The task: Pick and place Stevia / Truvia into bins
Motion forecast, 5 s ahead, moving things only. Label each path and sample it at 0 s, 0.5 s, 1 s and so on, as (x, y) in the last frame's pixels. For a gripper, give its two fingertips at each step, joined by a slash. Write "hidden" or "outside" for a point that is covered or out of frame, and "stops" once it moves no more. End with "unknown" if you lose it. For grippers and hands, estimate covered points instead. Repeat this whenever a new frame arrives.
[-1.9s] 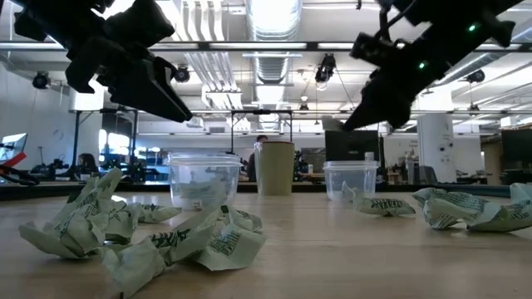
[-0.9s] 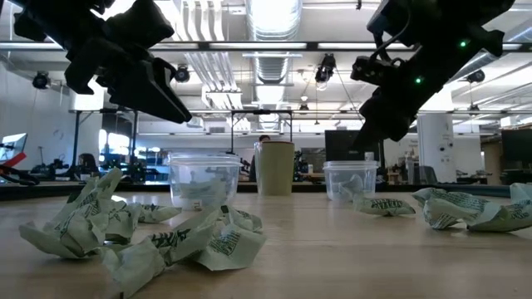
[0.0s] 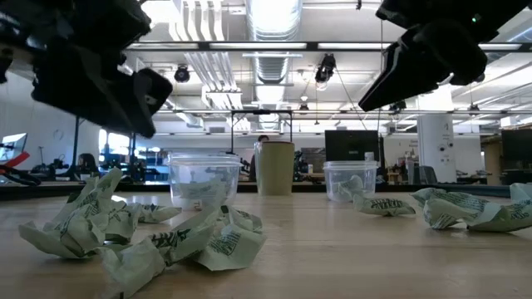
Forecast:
crumpled green stevia packet: (155, 213) (155, 213) (154, 206) (168, 180) (183, 153) (198, 127) (200, 156) (198, 188) stops
robot's left gripper: (150, 137)/(132, 134) (135, 198)/(114, 199) (140, 217)/(120, 219) (136, 214)/(135, 214) (148, 140)/(148, 140) (183, 138)/(183, 138) (188, 141)/(187, 141) (198, 121)/(192, 124) (196, 111)/(190, 113) stops
robot's right gripper: (363, 109)/(361, 107) (362, 107)/(360, 105) (362, 107)/(361, 106) (363, 108)/(361, 106) (363, 108)/(362, 107) (363, 108)/(362, 107) (363, 108)/(362, 107) (374, 114)/(371, 115) (393, 159)/(386, 161) (386, 198)/(378, 197) (377, 201)/(373, 200)

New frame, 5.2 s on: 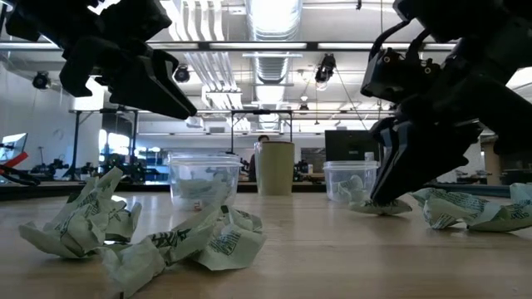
crumpled green stevia packet: (380, 206) (378, 199) (335, 122) (343, 154) (351, 186) (352, 193) stops
robot's left gripper: (194, 113)/(188, 116) (194, 113)/(188, 116) (194, 114)/(188, 116) (194, 114)/(188, 116) (194, 114)/(188, 117) (182, 111)/(170, 110) (90, 109)/(58, 93) (31, 106)/outside outside outside outside
robot's right gripper: (377, 201)/(375, 200) (373, 192)/(373, 192) (334, 116)/(334, 116) (349, 134)/(349, 134) (350, 139)/(351, 136) (350, 135)/(352, 130) stops

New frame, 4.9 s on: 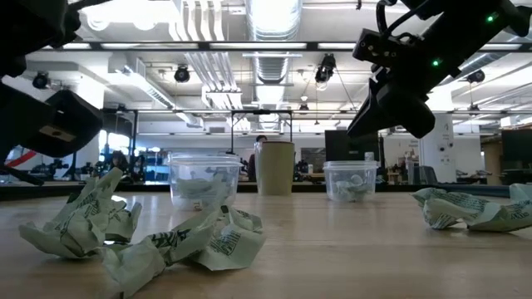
crumpled green stevia packet: hidden hidden hidden (179, 119) (204, 135) (208, 166) (211, 184) stops
robot's left gripper: outside outside (1, 190)/outside (180, 116)/(180, 116) (195, 141)/(195, 141) (204, 136)/(200, 140) (209, 125)/(203, 131) stops
robot's right gripper: (350, 134)/(350, 131) (350, 134)/(350, 131) (350, 134)/(350, 131) (350, 134)/(350, 130) (350, 134)/(350, 130) (350, 134)/(350, 130) (350, 122)/(348, 121) (438, 129)/(432, 133) (443, 128)/(434, 136) (448, 169)/(430, 177) (448, 198)/(433, 201)

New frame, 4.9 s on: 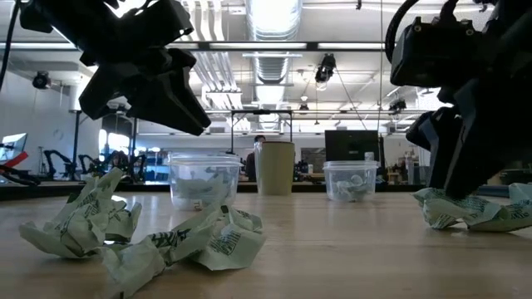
crumpled green stevia packet: (451, 202) (453, 206) (434, 169) (367, 125) (352, 131) (352, 150) (349, 184) stops
crumpled green stevia packet: (443, 213) (441, 213) (433, 216) stops
robot's left gripper: (207, 126)/(202, 132) (207, 126)/(202, 132) (207, 126)/(201, 132) (207, 126)/(202, 132) (207, 126)/(202, 132) (207, 126)/(202, 132) (206, 127)/(199, 133) (199, 108)/(180, 106) (228, 158)/(204, 162) (239, 199)/(214, 205) (239, 214)/(214, 222)
robot's right gripper: (449, 195)/(433, 199) (444, 204)/(440, 204) (420, 168)/(420, 168) (350, 109)/(350, 109) (349, 135)/(349, 135) (350, 147)/(351, 144) (347, 142)/(349, 136) (352, 115)/(352, 111) (357, 113)/(357, 110) (368, 88)/(367, 87) (368, 90)/(367, 89)

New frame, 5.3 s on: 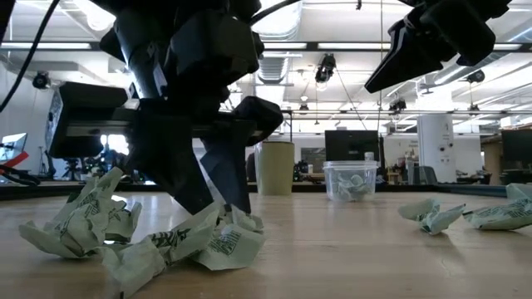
crumpled green stevia packet: (241, 223) (243, 218) (261, 131) (221, 130) (210, 144) (207, 157) (203, 170) (202, 175) stops
robot's left gripper: (239, 220)/(215, 228) (230, 222)/(230, 223) (251, 138)/(251, 138) (212, 131)/(212, 131) (201, 143)/(201, 143) (197, 148)/(197, 148) (196, 147)/(190, 152) (199, 139)/(190, 147) (181, 116)/(173, 120) (175, 109)/(167, 112) (176, 110)/(168, 113)
robot's right gripper: (368, 90)/(367, 89) (369, 90)/(367, 89) (369, 91)/(368, 90) (372, 98)/(371, 96) (372, 98)/(371, 96) (372, 98)/(371, 96) (372, 98)/(371, 97) (391, 98)/(387, 101) (412, 159)/(406, 162) (415, 181)/(402, 187) (423, 207)/(404, 212)

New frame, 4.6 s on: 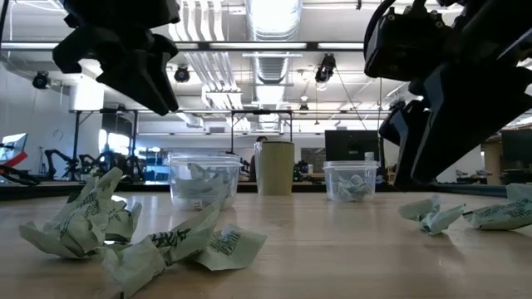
crumpled green stevia packet: (431, 216) (435, 219) (426, 218) (368, 157) (332, 114) (342, 130) (351, 154) (352, 173) (352, 180) stops
robot's left gripper: (176, 109)/(168, 112) (176, 110)/(168, 113) (176, 110)/(168, 113) (176, 110)/(168, 113) (175, 111)/(167, 114) (173, 114)/(165, 117) (173, 114)/(165, 117) (174, 112)/(165, 116) (153, 76)/(126, 66) (138, 131)/(88, 121) (119, 183)/(60, 176)
robot's right gripper: (417, 180)/(400, 188) (427, 215)/(407, 220) (423, 221)/(415, 221) (397, 187)/(397, 187) (326, 86)/(326, 86) (348, 130)/(348, 130) (350, 141)/(351, 140) (349, 142)/(352, 136) (350, 124)/(352, 119) (352, 119)/(353, 114) (351, 119)/(353, 114)

